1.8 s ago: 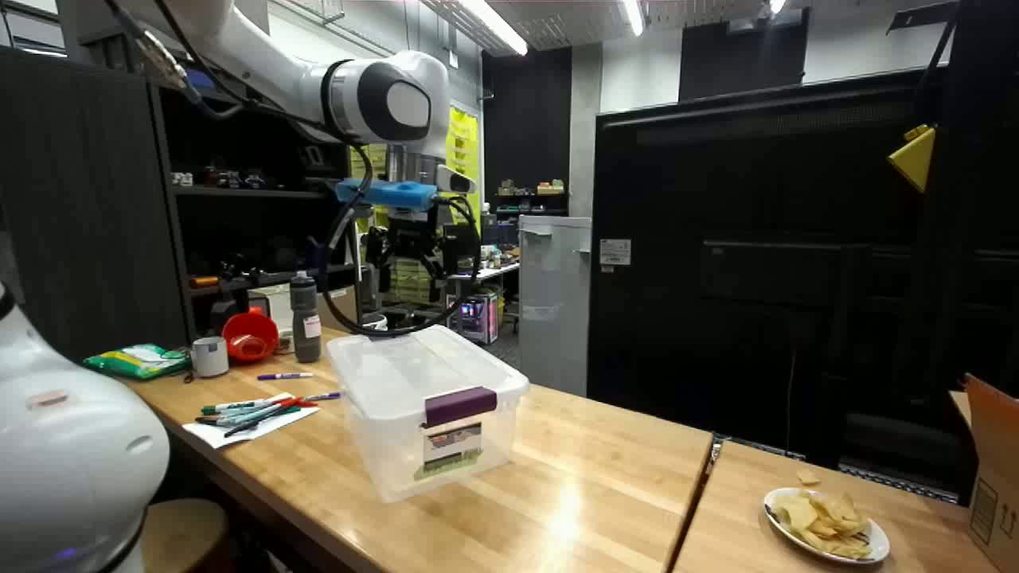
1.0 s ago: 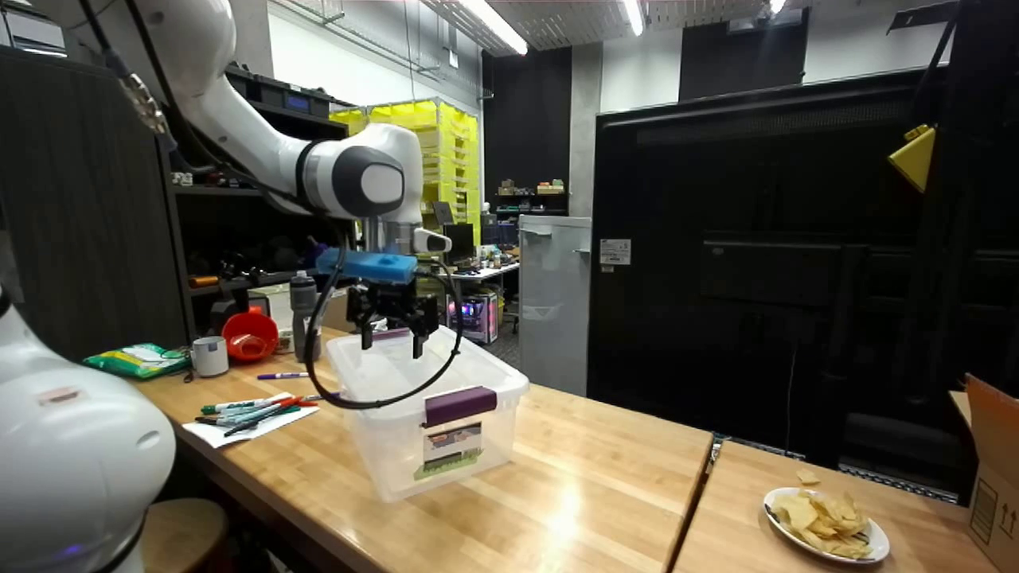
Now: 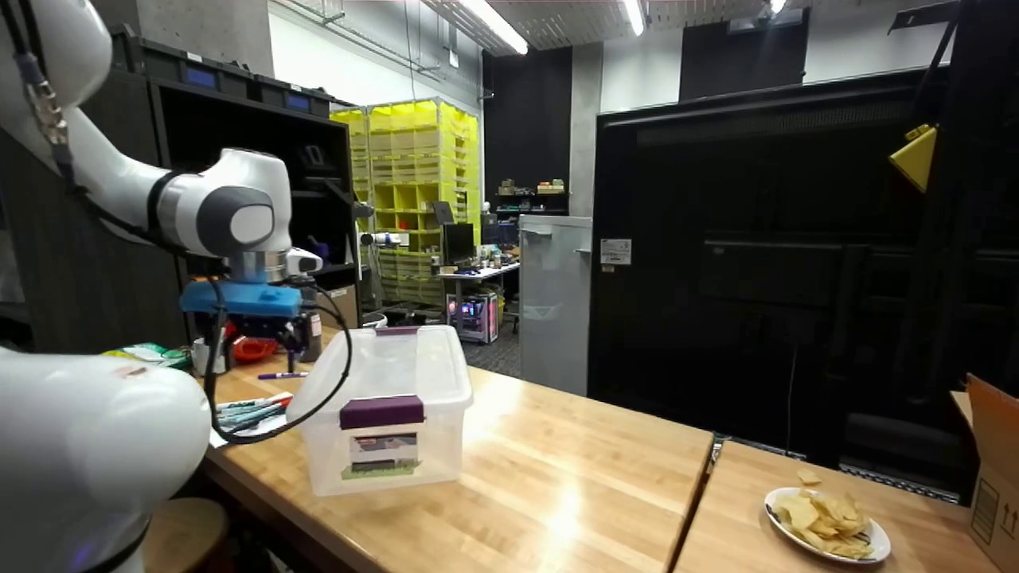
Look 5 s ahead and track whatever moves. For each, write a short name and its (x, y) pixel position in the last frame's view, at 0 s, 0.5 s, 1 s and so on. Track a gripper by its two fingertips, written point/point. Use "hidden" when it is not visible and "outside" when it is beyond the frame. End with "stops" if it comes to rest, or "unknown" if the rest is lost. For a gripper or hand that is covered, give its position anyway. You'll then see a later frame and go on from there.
gripper: (290, 373)/(234, 370) (214, 342)/(154, 331) (241, 370)/(193, 354) (255, 430)/(209, 421) (215, 464)/(161, 463) (184, 475)/(126, 475) stops

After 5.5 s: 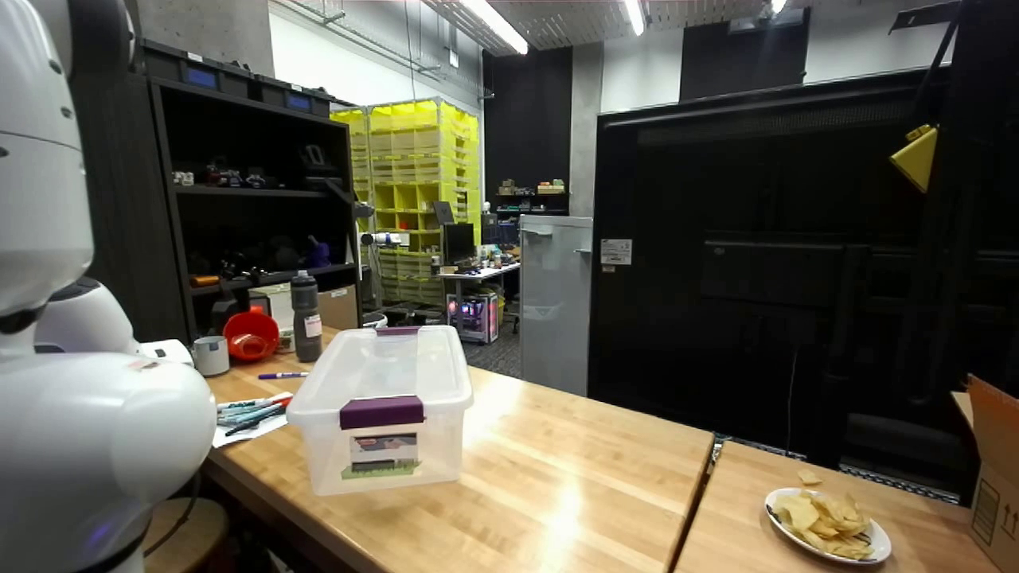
gripper: (190, 460)/(134, 458) (210, 438)/(163, 429) (237, 425)/(196, 412) (250, 403)/(212, 389) (283, 386)/(248, 369) (286, 386)/(250, 370) (286, 378)/(249, 363) (278, 359)/(239, 347) (279, 359)/(239, 347) (277, 356)/(239, 344) (267, 342)/(231, 324)

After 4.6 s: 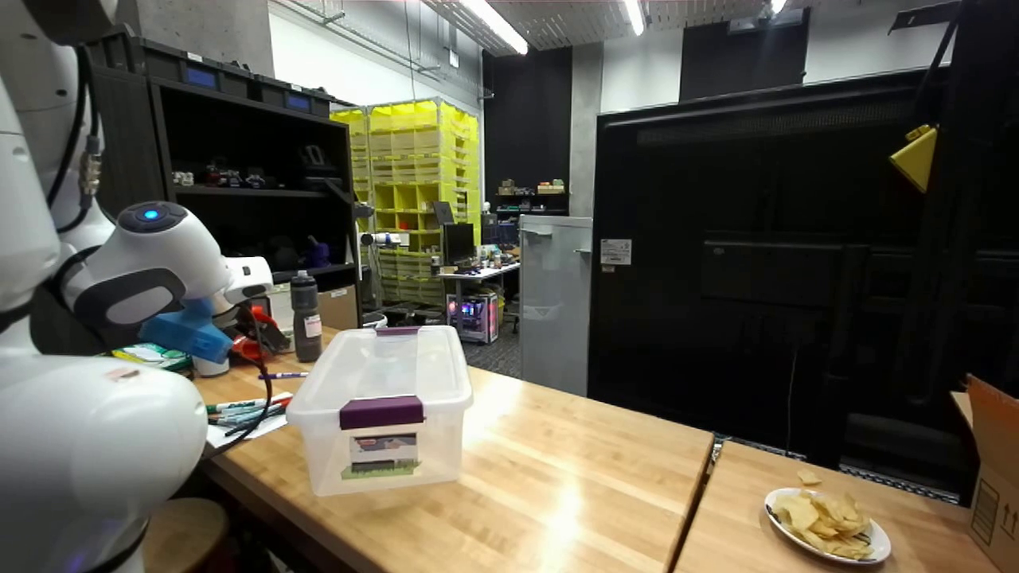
gripper: (276, 352)/(238, 339) (268, 348)/(234, 329) (280, 367)/(251, 346) (273, 356)/(244, 337) (274, 329)/(248, 314) (292, 334)/(272, 321) (300, 341)/(282, 329) (300, 349)/(280, 337) (303, 362)/(285, 349) (293, 370)/(277, 357) (288, 381)/(274, 366)

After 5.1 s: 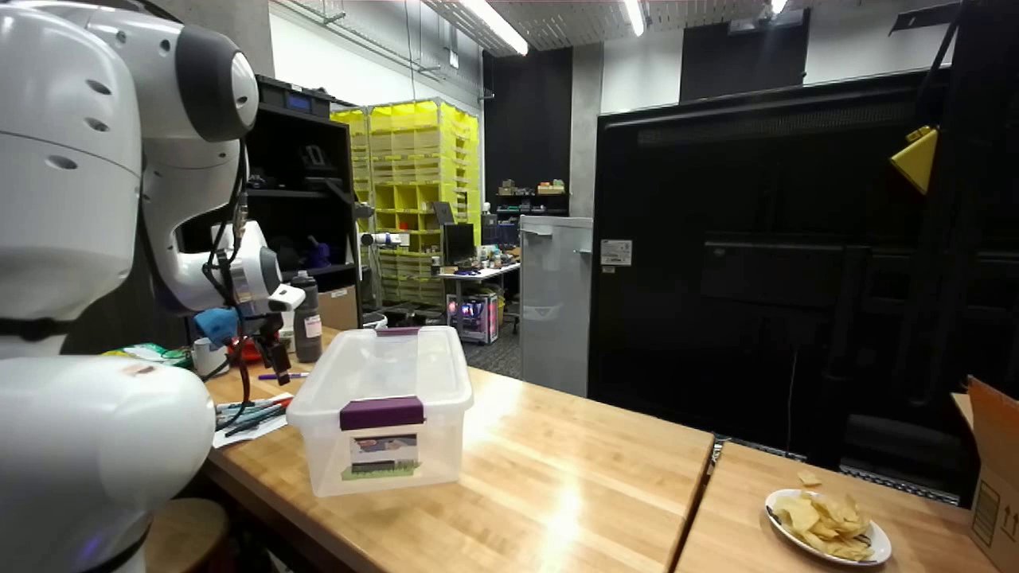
black pen: (250, 425) (250, 425) (250, 425) (250, 425) (250, 425) (250, 425) (250, 425) (253, 428) (265, 436) stops
gripper: (287, 382)/(273, 367) (281, 392)/(269, 375) (278, 396)/(266, 377) (282, 400)/(271, 381) (286, 403)/(275, 386) (283, 409)/(272, 393) stops

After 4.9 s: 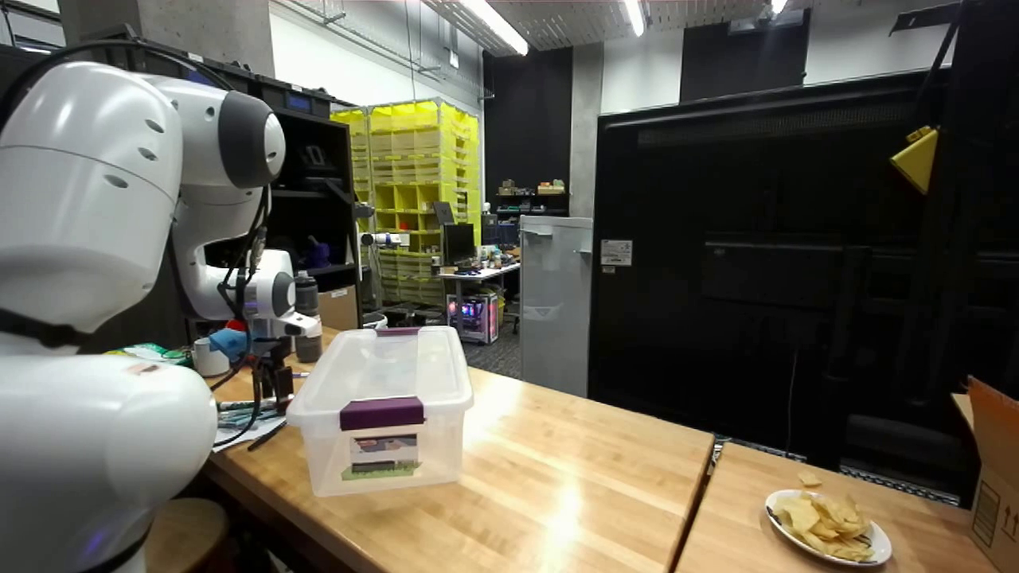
red-capped marker: (274, 406) (277, 407) (281, 406) (285, 403) (287, 396) (280, 371) (263, 331) (274, 312) (300, 306) (321, 302) (333, 284)
gripper: (284, 411)/(270, 398) (293, 413)/(277, 400) (291, 406)/(283, 400) (296, 402)/(294, 400) (302, 400)/(299, 397) (291, 375)/(288, 372) (270, 335)/(266, 333) (286, 319)/(282, 317) (315, 309)/(311, 307) (336, 299)/(333, 297) (352, 280)/(349, 279)

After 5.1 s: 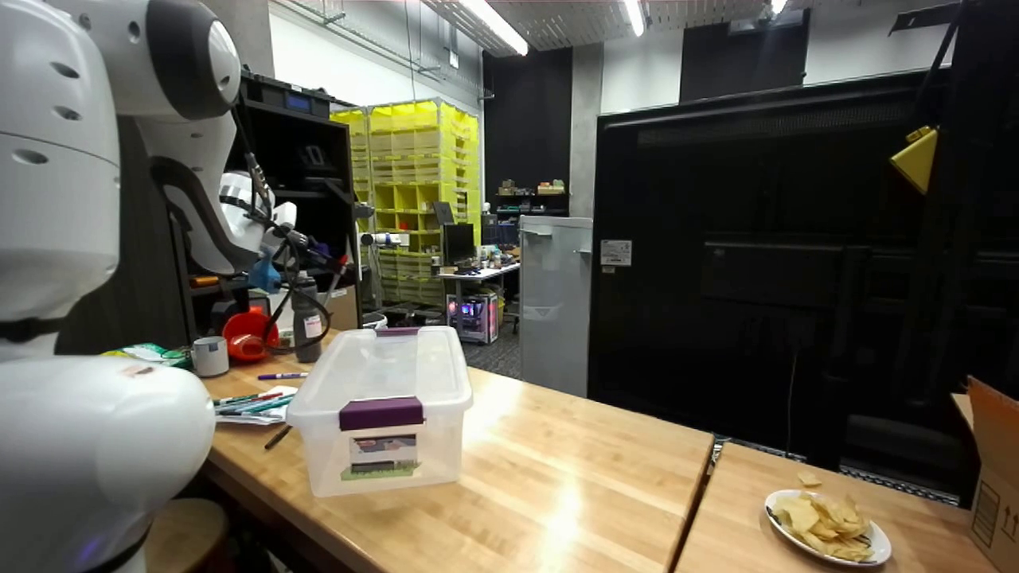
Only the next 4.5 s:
red-capped marker: (336, 279) (344, 271) (352, 264) (356, 258) (310, 259) (289, 252) (287, 252) (288, 260) stops
gripper: (354, 274)/(351, 273) (363, 258)/(361, 258) (377, 250)/(375, 249) (375, 247)/(373, 246) (310, 263)/(307, 262) (296, 251)/(291, 249) (307, 251)/(303, 249) (306, 262)/(302, 260) stops

